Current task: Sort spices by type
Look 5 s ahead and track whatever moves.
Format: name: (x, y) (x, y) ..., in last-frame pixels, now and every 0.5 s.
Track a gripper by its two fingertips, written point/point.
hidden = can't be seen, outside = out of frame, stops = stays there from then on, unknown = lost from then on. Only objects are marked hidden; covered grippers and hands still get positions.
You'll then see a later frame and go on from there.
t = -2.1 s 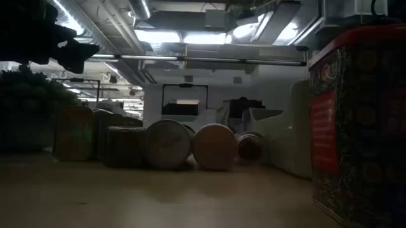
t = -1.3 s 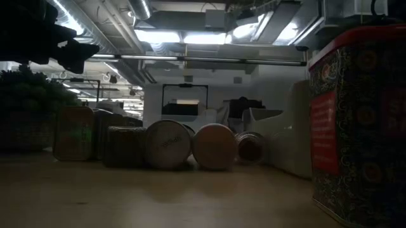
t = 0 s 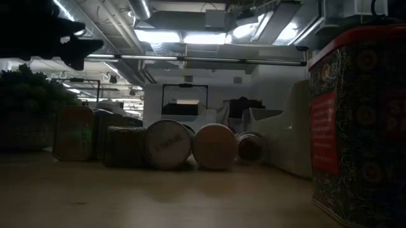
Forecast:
small spice bottle with white cap: hidden hidden hidden hidden hidden hidden hidden hidden hidden (110, 112) (133, 91)
robot's left gripper: (104, 43)/(87, 28) (108, 29)/(106, 14) (119, 22)/(126, 11) (119, 47)/(130, 41) (106, 84)/(119, 82) (104, 96)/(118, 97) (97, 104)/(110, 106) (98, 112)/(110, 114) (99, 114)/(109, 116) (108, 109)/(116, 109) (128, 78)/(136, 76)

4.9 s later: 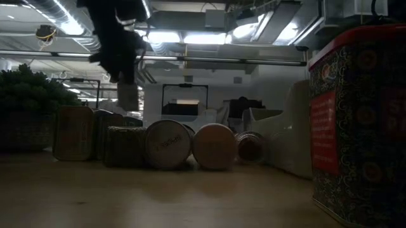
small spice bottle with white cap: (128, 94) (156, 81) (161, 120) (163, 123) stops
robot's left gripper: (124, 83)/(132, 82) (151, 75)/(159, 72) (157, 114)/(163, 113) (157, 120)/(165, 119) (158, 113)/(169, 112) (139, 90)/(150, 88) (103, 78)/(117, 78) (96, 68)/(121, 65) (89, 86)/(119, 84) (74, 113)/(106, 114) (65, 130)/(96, 133)

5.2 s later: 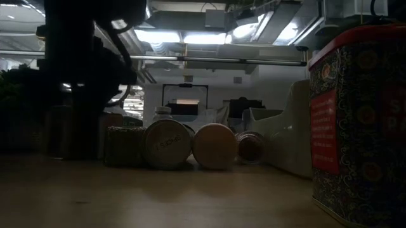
red and gold rectangular spice tin: (73, 132) (88, 96) (102, 60) (158, 35) (194, 37) (202, 37) (204, 37) (204, 34) (203, 37) (215, 49) (233, 73)
robot's left gripper: (57, 137)/(87, 141) (65, 132)/(81, 132) (86, 74)/(99, 63) (158, 48)/(166, 30) (196, 52)/(201, 31) (203, 55)/(207, 35) (202, 55)/(207, 35) (204, 54)/(208, 34) (203, 56)/(207, 35) (203, 58)/(207, 32) (184, 42)/(184, 19)
robot's right gripper: (319, 69)/(311, 79) (319, 67)/(311, 77) (325, 58)/(313, 73) (332, 18)/(316, 42) (292, 9)/(281, 36) (244, 17)/(236, 47) (231, 14)/(220, 46) (224, 10)/(214, 41) (221, 18)/(213, 45) (230, 31)/(223, 57) (248, 50)/(246, 60)

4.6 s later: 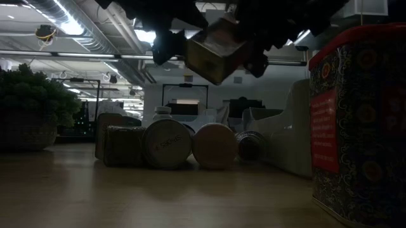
red and gold rectangular spice tin: (218, 51) (237, 78) (255, 105) hidden hidden hidden hidden hidden hidden hidden hidden
robot's left gripper: (202, 54)/(204, 29) (183, 41)/(183, 18) (181, 43)/(181, 21) (182, 43)/(181, 21) (182, 43)/(181, 21) (182, 43)/(181, 21) (183, 42)/(180, 22) (183, 41)/(180, 21) (179, 33)/(170, 10) (177, 30)/(168, 6) (177, 30)/(168, 6)
robot's right gripper: (233, 33)/(227, 57) (251, 57)/(250, 63) (267, 94)/(265, 95) (269, 119)/(267, 117) (268, 116)/(266, 115) (272, 81)/(270, 88) (292, 5)/(277, 35) outside outside/(326, 42) outside/(350, 88) outside/(356, 85)

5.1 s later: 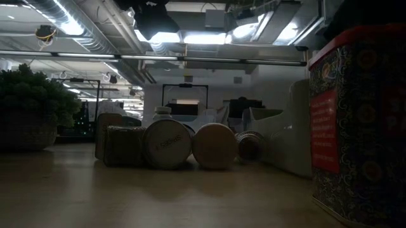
ornate patterned tin with red lid: (364, 127) (369, 127) (371, 127) (363, 108) (327, 14) (287, 54) (280, 104) (276, 125) hidden hidden hidden
robot's left gripper: (177, 30)/(168, 6) (177, 30)/(167, 6) (176, 31)/(166, 7) (176, 30)/(166, 7) (176, 30)/(166, 6) (180, 29)/(172, 6) (181, 31)/(174, 9) (181, 30)/(174, 8) (181, 30)/(174, 8) (180, 32)/(175, 8) (117, 76)/(128, 58)
robot's right gripper: outside/(360, 84) outside/(373, 84) outside/(379, 117) outside/(371, 94) outside/(314, 8) (293, 44)/(286, 51) (282, 96)/(278, 98) (282, 120)/(278, 120) (285, 125)/(280, 124) (287, 113)/(282, 112) (294, 97)/(288, 98)

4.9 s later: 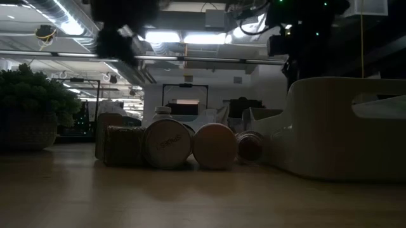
pale rectangular spice tin: (117, 137) (117, 137) (116, 137) (112, 136) (110, 130) (126, 93) (152, 47) (170, 35) (181, 29) (185, 27) (200, 42)
robot's left gripper: (135, 68)/(142, 46) (110, 94)/(128, 83) (116, 119)/(137, 112) (110, 135)/(131, 132) (117, 133)/(123, 132) (121, 93)/(125, 89) (167, 44)/(170, 35) (182, 33)/(184, 23) (184, 32)/(186, 22) (191, 26)/(192, 16) (189, 27)/(190, 9)
robot's right gripper: (295, 101)/(289, 102) (281, 82)/(277, 84) (279, 81)/(276, 84) (279, 81)/(276, 84) (282, 78)/(276, 83) (262, 57)/(254, 69) (230, 23)/(222, 43) (210, 11)/(201, 38) (199, 7)/(194, 35) (198, 14)/(195, 29) (217, 34)/(214, 48)

